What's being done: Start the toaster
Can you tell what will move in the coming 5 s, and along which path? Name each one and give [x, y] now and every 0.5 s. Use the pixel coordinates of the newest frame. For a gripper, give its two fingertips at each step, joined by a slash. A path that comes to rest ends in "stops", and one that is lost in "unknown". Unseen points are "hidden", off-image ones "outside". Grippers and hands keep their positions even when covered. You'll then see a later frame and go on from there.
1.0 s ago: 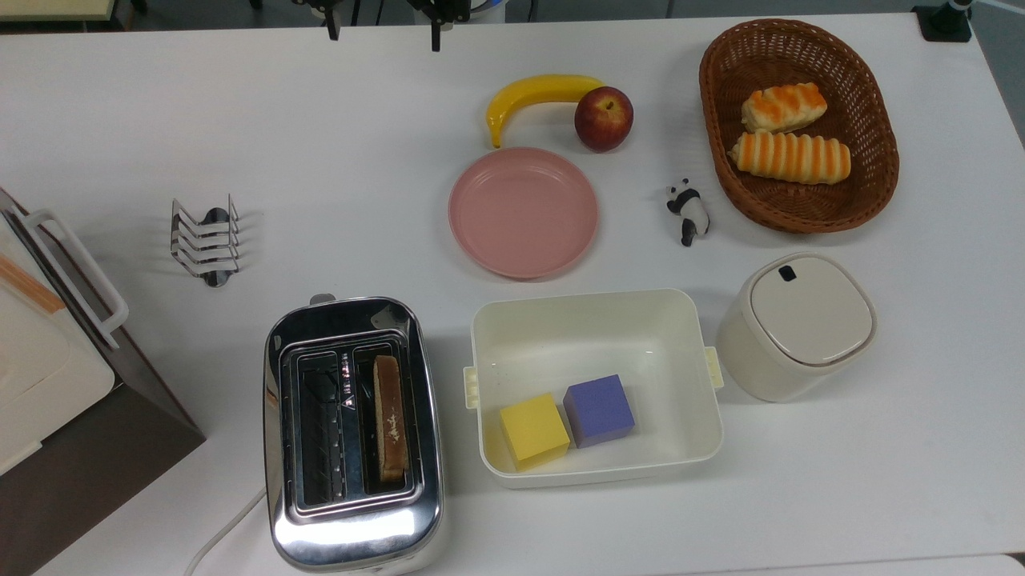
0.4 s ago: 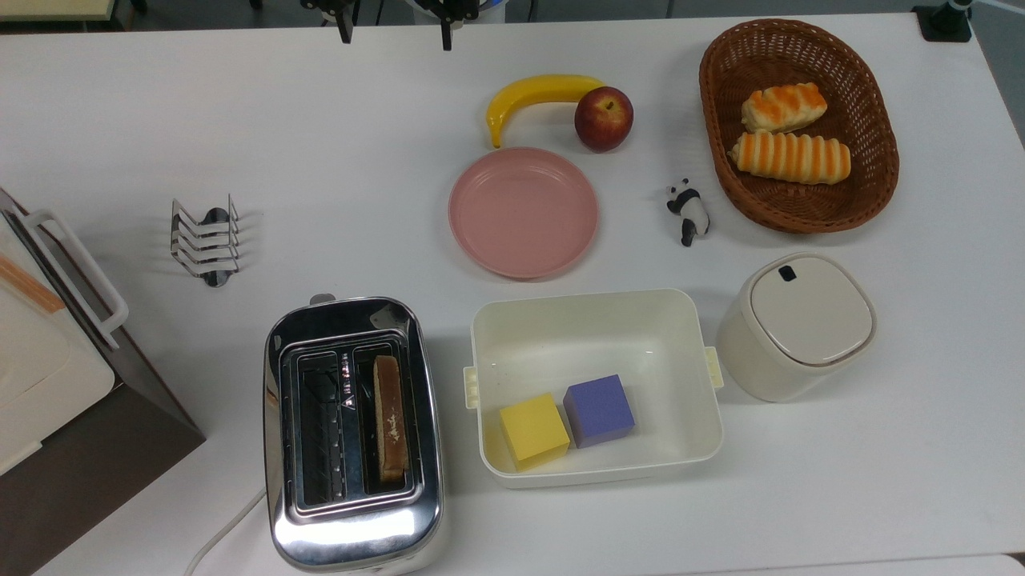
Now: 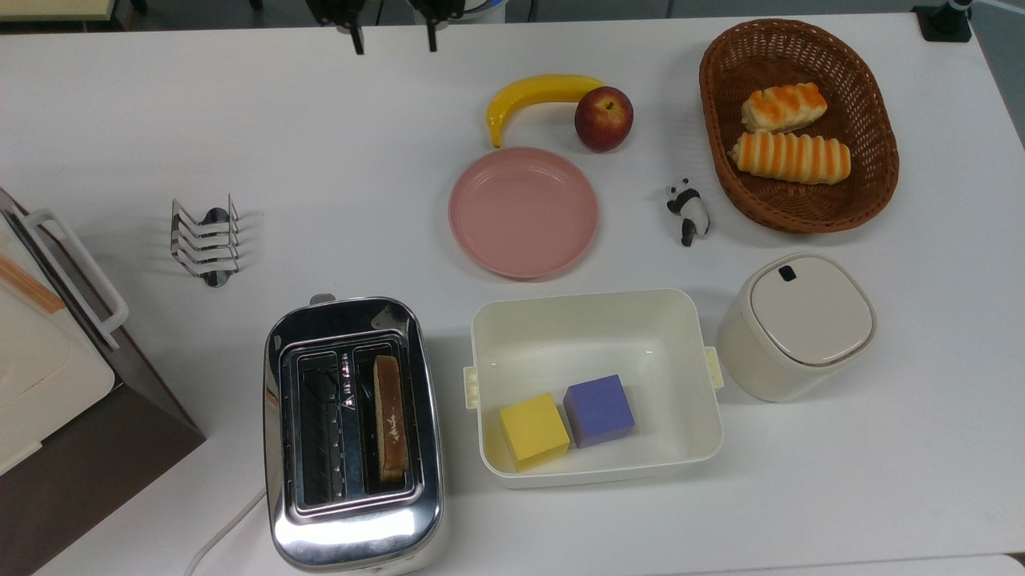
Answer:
gripper: [366, 50]/[430, 48] [391, 91]/[392, 91] [334, 197]/[335, 197] [316, 272]/[317, 272] [319, 314]/[319, 314] [324, 330]/[324, 330] [324, 330]/[324, 330] [319, 303]/[320, 303] [344, 218]/[345, 218] [383, 133]/[383, 133] [397, 52]/[401, 52]

